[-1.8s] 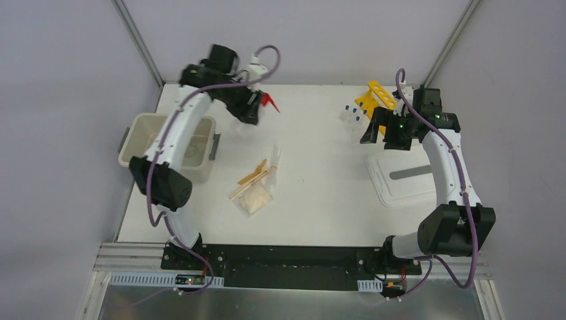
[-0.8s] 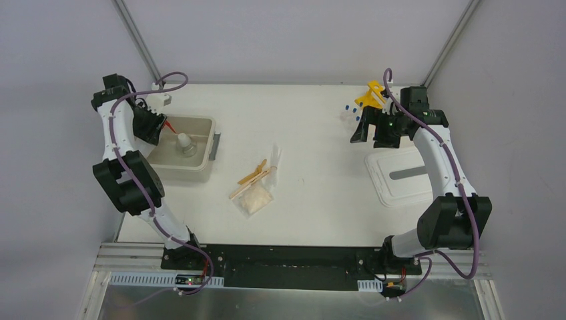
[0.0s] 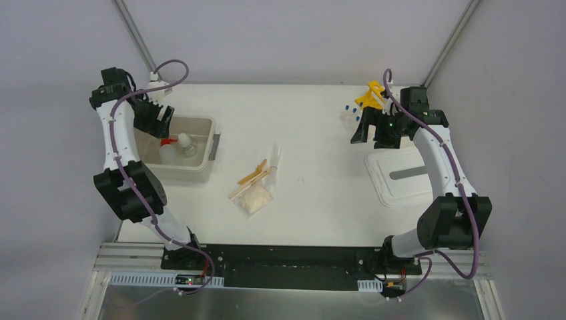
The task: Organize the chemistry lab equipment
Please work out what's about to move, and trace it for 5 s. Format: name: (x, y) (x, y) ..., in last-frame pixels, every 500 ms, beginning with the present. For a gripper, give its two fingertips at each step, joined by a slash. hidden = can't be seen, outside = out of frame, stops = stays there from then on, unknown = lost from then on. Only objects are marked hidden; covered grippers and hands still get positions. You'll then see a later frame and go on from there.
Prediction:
wooden test tube clamp: (252, 179) (252, 179) (251, 178) (251, 170) (240, 164) (218, 162) (197, 160) (192, 160) stops
bundle of clear pipettes: (274, 165) (274, 165) (274, 165) (274, 165) (274, 165) (274, 165) (274, 165) (254, 153) (227, 136) (200, 120) (189, 143)
robot's left gripper: (151, 125)/(169, 135) (248, 156)/(255, 168) (252, 168)/(261, 179) (256, 170)/(258, 172) (243, 126)/(245, 129) (188, 133)/(189, 137) (188, 126)/(193, 145) (261, 147)/(271, 156) (273, 166)/(274, 166) (227, 106)/(227, 107) (175, 138)/(177, 142)

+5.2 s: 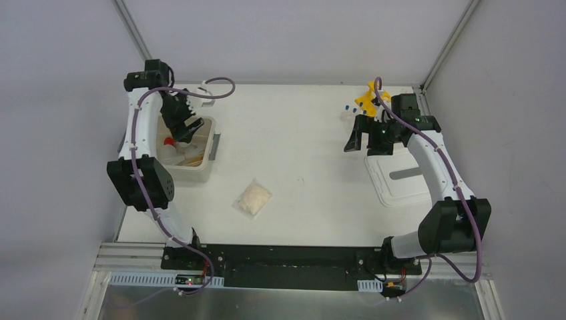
wash bottle with red nozzle: (168, 151) (168, 151) (168, 151) hidden (171, 152) (179, 154) (216, 169) (231, 172) (230, 172) (230, 172) hidden
plastic bag with beige contents: (254, 199) (254, 199) (252, 179) (226, 144) (191, 144) (201, 152) (242, 151) (260, 153) (261, 153) (261, 153) hidden
beige storage bin: (168, 147) (168, 147) (168, 147) (168, 147) (171, 147) (178, 149) (224, 156) (243, 158) stops
white lid with grey stripe: (410, 174) (410, 174) (410, 174) (410, 174) (410, 174) (410, 174) (410, 174) (410, 174) (408, 174) (392, 176) (374, 179)
small glass flask: (186, 146) (186, 146) (186, 146) hidden hidden (191, 146) (221, 151) (237, 153) (239, 154) (239, 154) hidden
robot's left gripper: (182, 121)/(191, 141) (255, 182)/(261, 200) (253, 196)/(253, 196) (197, 113)/(198, 113) (184, 142)/(192, 145) (209, 155)/(213, 158) (259, 148)/(262, 150) (276, 146)/(281, 151) (260, 110)/(273, 120) (293, 127)/(301, 143) (324, 148)/(320, 170)
robot's right gripper: (345, 149)/(367, 153) (347, 150)/(369, 153) (355, 165)/(379, 165) (353, 166)/(376, 165) (352, 167)/(375, 166) (369, 185)/(390, 183) (376, 184)/(392, 182) (371, 181)/(384, 180) (374, 180)/(378, 179) (364, 172)/(364, 172) (351, 171)/(351, 171)

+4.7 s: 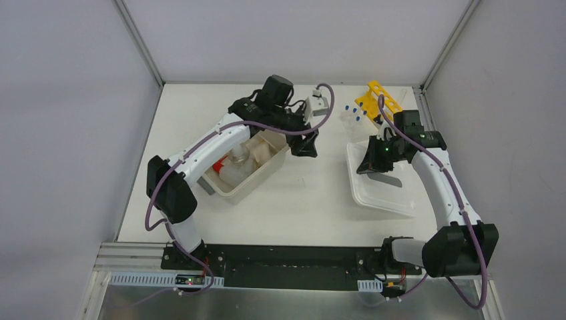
beige storage bin: (240, 158) (238, 156) (238, 156) (239, 157) (240, 158) (240, 158) (242, 158) (242, 159) (242, 160) (255, 155) (260, 154)
white lid with grey stripe: (382, 178) (367, 180) (357, 183) (303, 140) (254, 113) (254, 145) (254, 154) (252, 155) (251, 155) (263, 151) (269, 149)
robot's left gripper: (314, 135)/(318, 154) (333, 145)/(326, 170) (338, 159)/(333, 170) (298, 134)/(298, 137) (221, 115)/(221, 118) (214, 153)/(214, 170) (198, 173)/(202, 199) (173, 172)/(199, 173) (186, 173)/(206, 166) (208, 154)/(214, 151) (207, 140)/(222, 133)
robot's right gripper: (359, 171)/(359, 171) (347, 171)/(347, 171) (336, 172)/(336, 172) (329, 129)/(339, 132) (316, 109)/(333, 116) (286, 119)/(304, 121) (276, 128)/(293, 125) (274, 131)/(290, 129) (277, 143)/(290, 142) (287, 147)/(298, 148) (301, 146)/(312, 147)

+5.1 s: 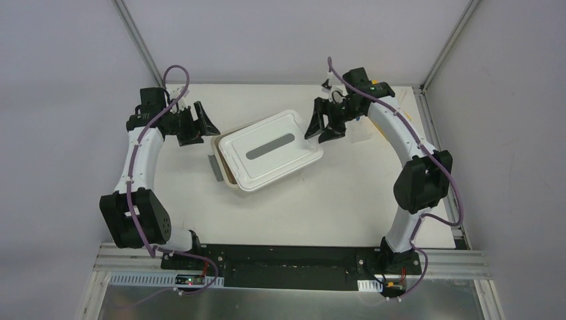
beige storage bin: (260, 154) (260, 154) (261, 153) (262, 153) (263, 151) (264, 149) (265, 146) (265, 146) (267, 145) (270, 143) (274, 138)
white lid with grey stripe: (270, 149) (270, 149) (264, 148) (262, 148) (262, 145) (263, 143) (264, 141) (264, 141) (266, 139) (270, 138) (274, 133)
robot's left gripper: (203, 138)/(219, 131) (203, 150)/(218, 143) (210, 154)/(223, 145) (209, 150)/(221, 142) (213, 141)/(222, 136) (218, 126)/(228, 124) (195, 123)/(215, 119) (209, 153)/(227, 145) (222, 147)/(232, 143) (227, 141)/(233, 141) (232, 133)/(239, 133)
robot's right gripper: (306, 137)/(318, 141) (320, 133)/(329, 134) (310, 143)/(313, 144) (307, 143)/(308, 144) (308, 134)/(316, 135) (298, 139)/(307, 138) (312, 122)/(331, 127) (304, 128)/(321, 134) (301, 137)/(313, 139) (307, 137)/(314, 137) (313, 133)/(320, 133)

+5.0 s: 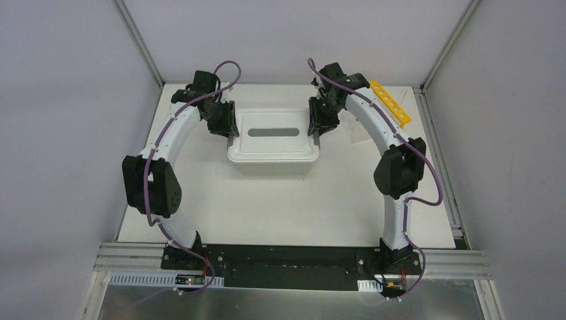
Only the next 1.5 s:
beige storage bin: (273, 140) (287, 119) stops
white lid with grey stripe: (273, 134) (288, 111) stops
robot's left gripper: (231, 135)/(238, 135) (250, 106)/(256, 106) (217, 96)/(238, 92) (189, 146)/(212, 142)
robot's right gripper: (312, 134)/(319, 134) (326, 111)/(334, 112) (326, 96)/(348, 97) (355, 148)/(379, 150)

